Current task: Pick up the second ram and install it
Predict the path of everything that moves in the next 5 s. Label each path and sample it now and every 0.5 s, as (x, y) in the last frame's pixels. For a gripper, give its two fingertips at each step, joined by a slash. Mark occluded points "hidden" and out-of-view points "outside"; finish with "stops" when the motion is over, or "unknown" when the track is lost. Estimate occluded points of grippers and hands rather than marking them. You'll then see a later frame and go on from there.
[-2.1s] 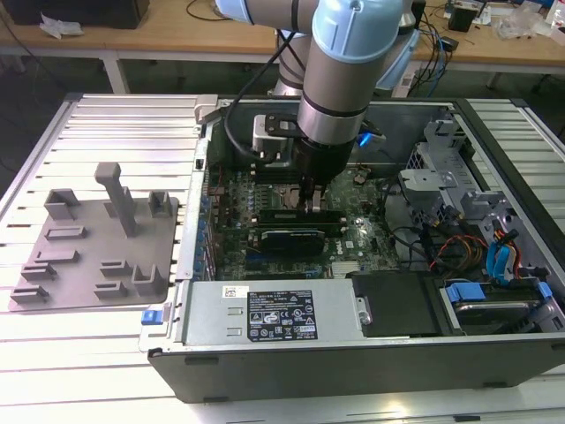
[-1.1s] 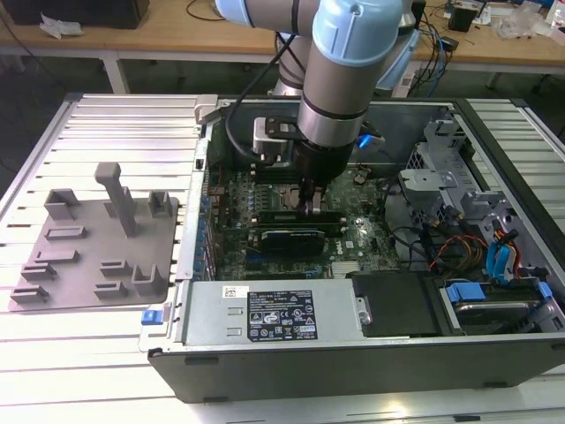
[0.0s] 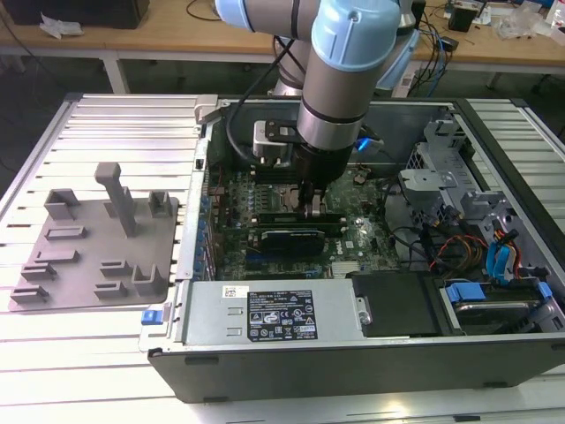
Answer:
robot gripper: (301, 219)/(301, 213) (301, 219)/(301, 211) (302, 215)/(302, 207) (304, 206)/(304, 198) (306, 198)/(306, 190) (306, 196)/(306, 188) (311, 197)/(311, 189) (322, 199)/(322, 191) (335, 207)/(335, 199) (335, 213)/(335, 205) (335, 215)/(335, 207)

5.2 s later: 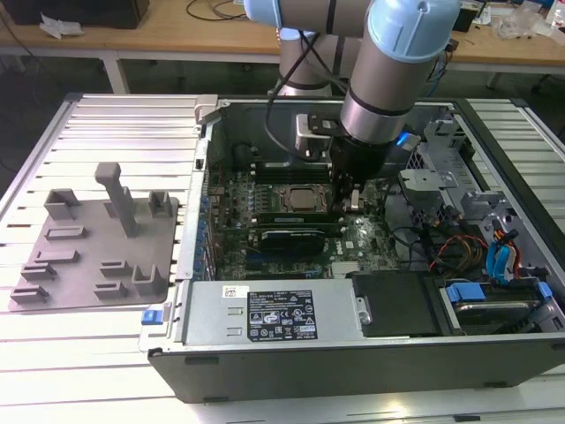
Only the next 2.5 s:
robot gripper: (335, 216)/(335, 208) (322, 215)/(322, 207) (309, 214)/(309, 206) (294, 215)/(294, 207) (290, 209)/(290, 201) (291, 197)/(291, 189)

